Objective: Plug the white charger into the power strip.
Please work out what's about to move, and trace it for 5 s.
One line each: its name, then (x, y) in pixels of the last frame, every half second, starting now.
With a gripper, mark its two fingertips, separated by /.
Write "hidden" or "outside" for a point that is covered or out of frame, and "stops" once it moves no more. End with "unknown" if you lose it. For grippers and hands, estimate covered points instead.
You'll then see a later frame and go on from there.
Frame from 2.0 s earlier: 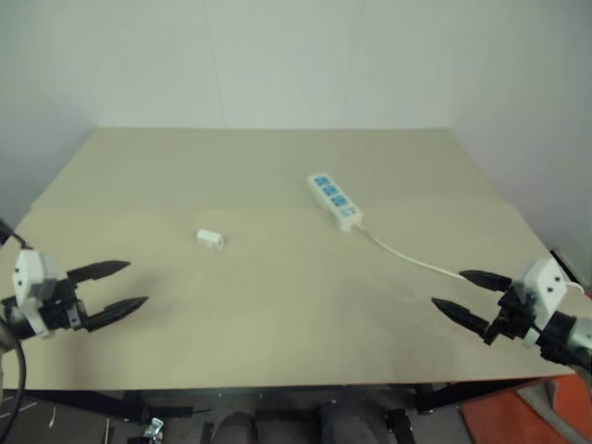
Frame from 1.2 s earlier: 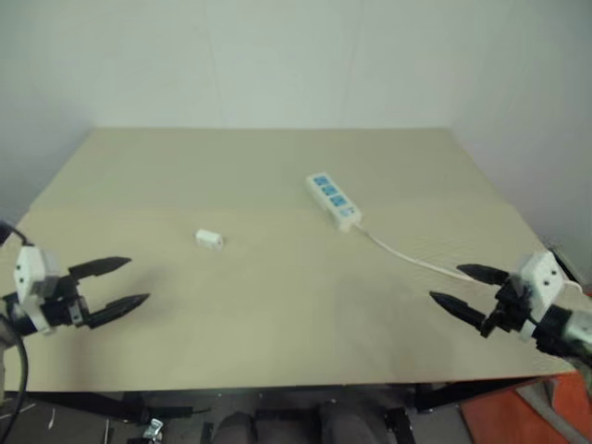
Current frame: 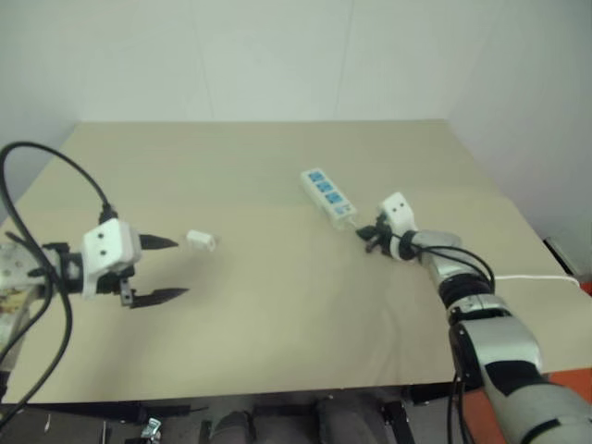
white power strip with blue sockets: (328, 198) (328, 228) (327, 254) (329, 255) (330, 255) (331, 255) (328, 256) (312, 273) (300, 289) stops
left gripper: (179, 244)/(189, 290) (190, 241)/(197, 285) (196, 243)/(202, 289) (206, 244)/(211, 289) (218, 242)/(221, 288) (219, 241)/(222, 287) (219, 235)/(221, 279) (219, 217)/(211, 255) (217, 228)/(207, 255) stops
right gripper: (359, 229)/(355, 232) (366, 260)/(362, 265) (374, 275)/(360, 290) (369, 264)/(341, 282) (360, 267)/(330, 282) (361, 270)/(330, 283) (359, 271)/(331, 283) (353, 277)/(331, 302) (344, 288)/(324, 317) (341, 288)/(321, 317) (339, 290)/(318, 318)

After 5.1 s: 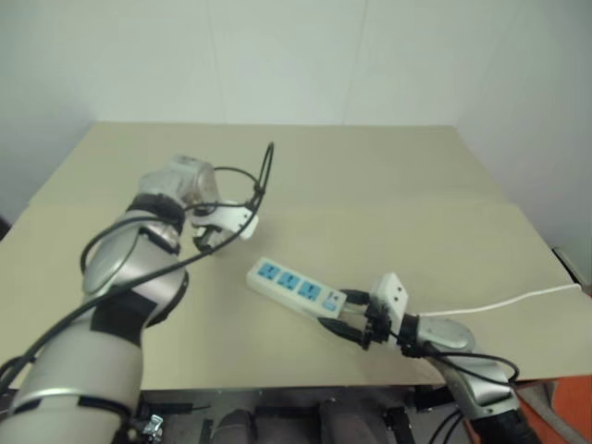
white charger: (209, 240) (209, 240) (212, 240) (248, 199) (261, 210) (290, 250) (295, 269) (290, 282) (290, 283) (289, 284) (285, 289)
white power strip with blue sockets: (296, 289) (296, 290) (296, 290) (293, 291) (288, 287) (278, 298) (273, 299) stops
left gripper: (219, 231)/(209, 254) (220, 231)/(210, 254) (216, 235)/(212, 249) (254, 196)/(254, 210) (266, 194)/(271, 210) (296, 234)/(299, 248) (302, 254)/(304, 267) (298, 266)/(300, 280) (297, 268)/(299, 281) (296, 269)/(298, 283) (292, 275)/(294, 289)
right gripper: (339, 290)/(317, 318) (338, 292)/(316, 320) (337, 293)/(315, 320) (335, 293)/(315, 322) (327, 276)/(319, 307) (316, 280)/(312, 314) (312, 280)/(307, 314) stops

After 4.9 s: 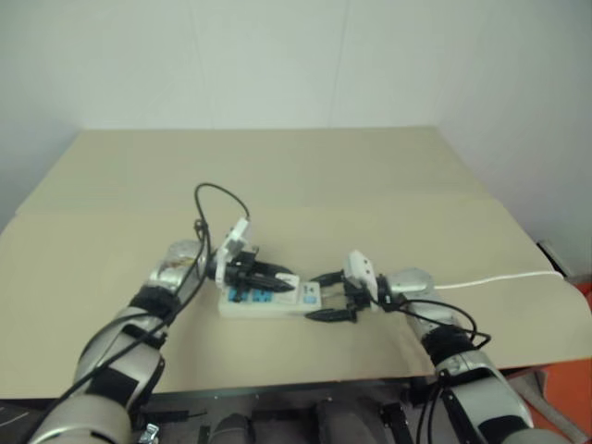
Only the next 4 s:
left gripper: (293, 274)/(295, 288) (289, 277)/(290, 292) (290, 281)/(290, 297) (290, 280)/(285, 314) (253, 256)/(247, 297) (179, 269)/(182, 313) (164, 268)/(170, 313) (170, 262)/(177, 306) (174, 261)/(181, 303)
right gripper: (309, 280)/(304, 315) (306, 281)/(302, 316) (305, 282)/(301, 316) (305, 283)/(301, 317) (306, 282)/(302, 320) (390, 269)/(387, 309) (419, 279)/(415, 320) stops

